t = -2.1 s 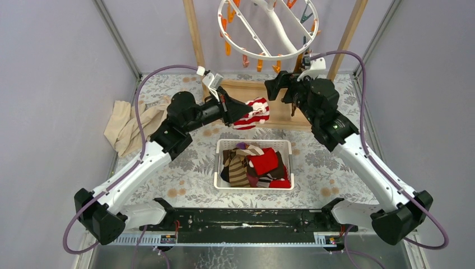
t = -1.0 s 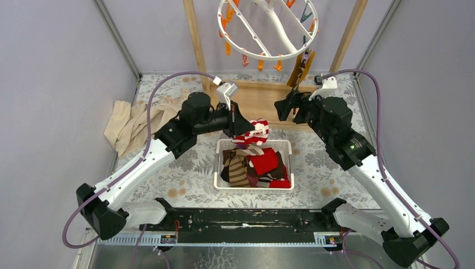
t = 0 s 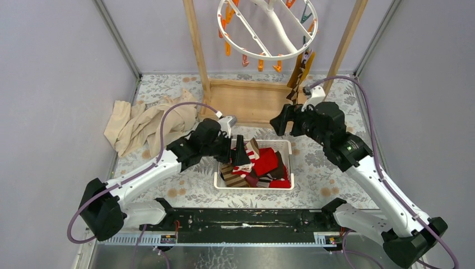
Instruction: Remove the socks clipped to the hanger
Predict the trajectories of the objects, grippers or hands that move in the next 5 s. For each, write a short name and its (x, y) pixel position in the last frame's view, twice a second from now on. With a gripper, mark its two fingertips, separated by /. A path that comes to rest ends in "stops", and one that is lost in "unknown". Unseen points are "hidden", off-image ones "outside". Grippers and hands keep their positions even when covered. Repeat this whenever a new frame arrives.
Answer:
robot's left gripper: (235, 158)/(251, 162) (231, 141)/(248, 146) (220, 156)/(237, 160) (218, 155)/(234, 160) (218, 154)/(234, 160) (218, 154)/(233, 160) (226, 146)/(244, 151) (231, 138)/(249, 143) stops
robot's right gripper: (271, 121)/(291, 118) (251, 151)/(268, 144) (248, 174)/(265, 167) (243, 170)/(261, 163) (238, 165)/(257, 155) (259, 142)/(279, 138) (282, 117)/(301, 120) (294, 116)/(311, 121) (297, 105)/(308, 110) (287, 109)/(301, 111) (283, 99)/(301, 100)

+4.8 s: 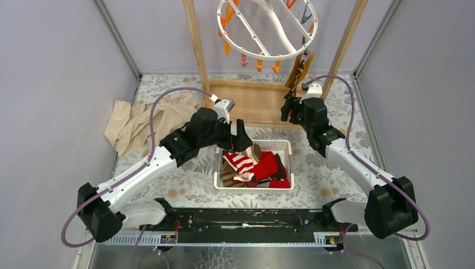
brown argyle sock: (295, 85) (296, 85) (295, 88) (293, 90) (290, 93) (287, 94) (286, 95) (286, 96) (285, 97) (279, 97) (273, 95)
mustard yellow sock: (299, 71) (301, 71) (300, 70) (305, 71) (311, 72) (311, 72) (308, 73) (309, 74) (310, 75) (302, 76) (304, 79)
robot's left gripper: (235, 138)/(253, 143) (233, 139)/(250, 144) (232, 139)/(249, 143) (242, 130)/(258, 136) (255, 118)/(269, 125) (263, 108)/(275, 117) (271, 108)/(279, 117) (277, 113)/(277, 113) (276, 109)/(276, 109) (272, 110)/(272, 110) (263, 102)/(263, 102)
robot's right gripper: (282, 108)/(299, 109) (283, 89)/(300, 91) (293, 89)/(293, 89) (294, 86)/(294, 86) (286, 95)/(286, 95) (284, 97)/(284, 97) (284, 98)/(284, 98) (284, 100)/(284, 100) (284, 103)/(287, 103) (288, 100)/(301, 101) (299, 79)/(309, 79)

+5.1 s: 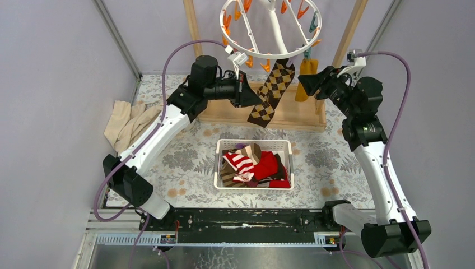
brown argyle sock: (271, 94) (270, 95) (269, 95) (269, 95) (269, 95) (261, 114) (259, 111) (252, 120) (248, 139) (244, 162) (241, 168)
mustard yellow sock: (306, 80) (304, 81) (298, 80) (300, 81) (298, 79) (302, 78) (297, 77) (292, 81) (292, 81) (292, 80) (304, 80)
robot's left gripper: (261, 100)/(261, 100) (259, 98)/(259, 98) (259, 100)/(259, 100) (259, 100)/(259, 100) (259, 100)/(259, 100) (259, 100)/(259, 100) (259, 100)/(259, 100) (255, 104)/(255, 104) (251, 129)/(251, 129) (249, 155)/(249, 155) (253, 161)/(257, 162)
robot's right gripper: (300, 76)/(309, 75) (294, 66)/(303, 65) (291, 63)/(299, 62) (290, 58)/(298, 57) (291, 55)/(297, 54) (293, 55)/(293, 55) (290, 55)/(296, 54) (290, 69)/(301, 68) (295, 91)/(309, 90) (293, 107)/(306, 106) (291, 112)/(304, 111)

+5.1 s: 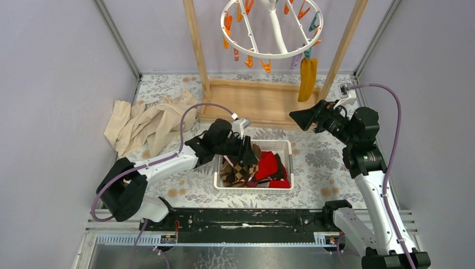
robot's left gripper: (253, 159)/(258, 161) (251, 141)/(265, 148) (244, 149)/(258, 157) (241, 163)/(251, 167) (241, 167)/(254, 174) (246, 146)/(263, 158) (229, 148)/(248, 158) (225, 152)/(244, 161) stops
robot's right gripper: (291, 112)/(304, 112) (291, 113)/(304, 112) (290, 115)/(302, 114) (290, 123)/(302, 122) (288, 128)/(300, 129) (273, 146)/(287, 144) (257, 158)/(272, 153) (257, 165)/(272, 162) (253, 153)/(271, 147) (288, 116)/(308, 118) (293, 99)/(310, 104)

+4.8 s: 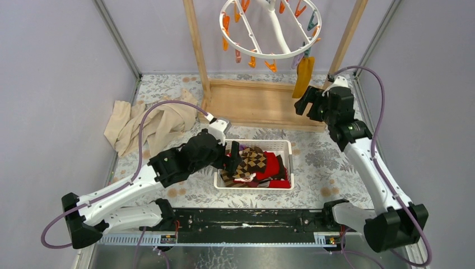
mustard yellow sock: (304, 78) (306, 76) (307, 73) (310, 78) (286, 87) (271, 91) (270, 93) stops
robot's left gripper: (223, 151)/(242, 160) (223, 150)/(243, 159) (224, 150)/(244, 159) (226, 150)/(245, 159) (225, 149)/(244, 158) (225, 148)/(244, 157) (232, 108)/(252, 114) (236, 95)/(254, 98) (243, 86)/(261, 89) (253, 74)/(269, 77) (260, 68)/(268, 70)
robot's right gripper: (296, 104)/(314, 109) (291, 88)/(307, 92) (303, 80)/(305, 81) (310, 86)/(311, 86) (277, 101)/(278, 101) (269, 103)/(270, 103) (270, 105)/(271, 105) (266, 106)/(267, 105) stops

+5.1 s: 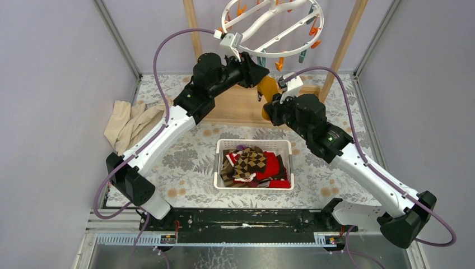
robot's left gripper: (261, 67)/(266, 68) (262, 69)/(262, 69) (246, 79)/(257, 82) (241, 88)/(258, 92) (238, 97)/(254, 100) (236, 103)/(250, 104) (235, 105)/(247, 106) (240, 97)/(252, 99) (246, 81)/(258, 82) (249, 74)/(259, 75) (248, 66)/(259, 68)

